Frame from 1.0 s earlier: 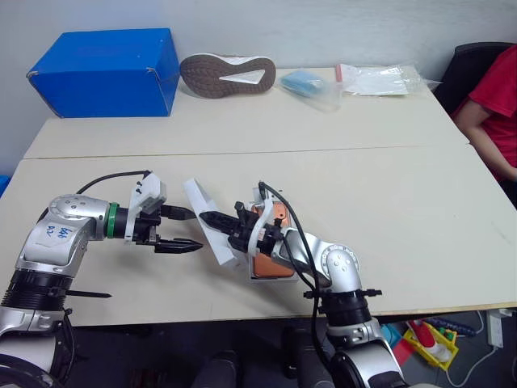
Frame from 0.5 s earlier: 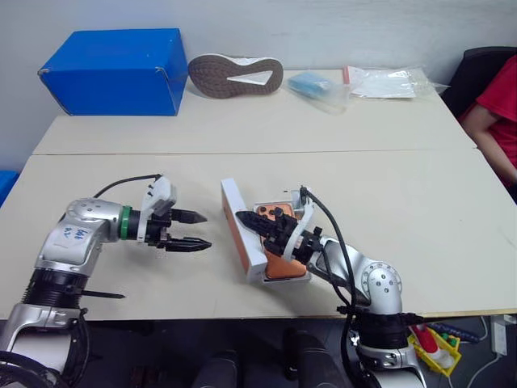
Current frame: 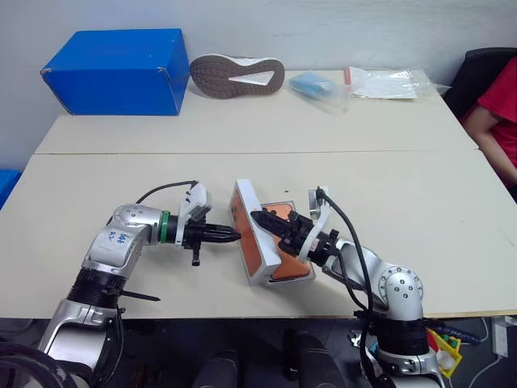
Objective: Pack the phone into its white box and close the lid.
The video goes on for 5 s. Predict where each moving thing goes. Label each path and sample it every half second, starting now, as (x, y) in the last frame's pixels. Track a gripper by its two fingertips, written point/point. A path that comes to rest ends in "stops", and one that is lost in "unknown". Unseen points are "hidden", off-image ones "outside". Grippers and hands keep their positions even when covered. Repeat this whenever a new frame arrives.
white box lid with orange phone picture: (254, 232) (267, 251) (286, 261) (279, 257) (268, 240) (270, 235) (279, 237) (290, 241) (297, 241) (302, 241) (307, 241)
white box base holding orange phone: (285, 242) (289, 242) (289, 242) (289, 242) (289, 242) (289, 242) (289, 242) (292, 243) (299, 245) hidden hidden
left gripper: (241, 234)/(241, 237) (252, 235)/(252, 238) (260, 233)/(260, 236) (254, 232)/(254, 235) (251, 231)/(251, 233) (254, 232)/(254, 234) (260, 236)/(260, 238) (263, 235)/(263, 238) (249, 235)/(248, 238) (265, 227)/(264, 229) (276, 218)/(275, 221)
right gripper: (250, 213)/(254, 217) (258, 238)/(262, 242) (272, 238)/(276, 241) (259, 222)/(263, 226) (255, 204)/(259, 208) (263, 201)/(267, 206) (286, 210)/(289, 214) (325, 247)/(318, 263) (313, 292)/(313, 295) (312, 274)/(312, 278) (316, 255)/(316, 259)

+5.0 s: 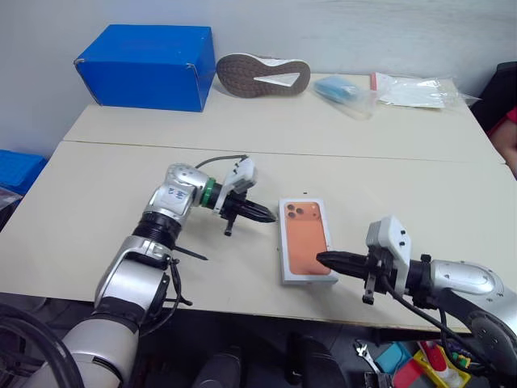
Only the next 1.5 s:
left gripper: (276, 218)/(275, 221) (301, 218)/(300, 221) (284, 203)/(282, 206) (201, 205)/(201, 235)
right gripper: (316, 255)/(316, 259) (311, 259)/(310, 263) (313, 261)/(313, 264) (393, 230)/(382, 274)

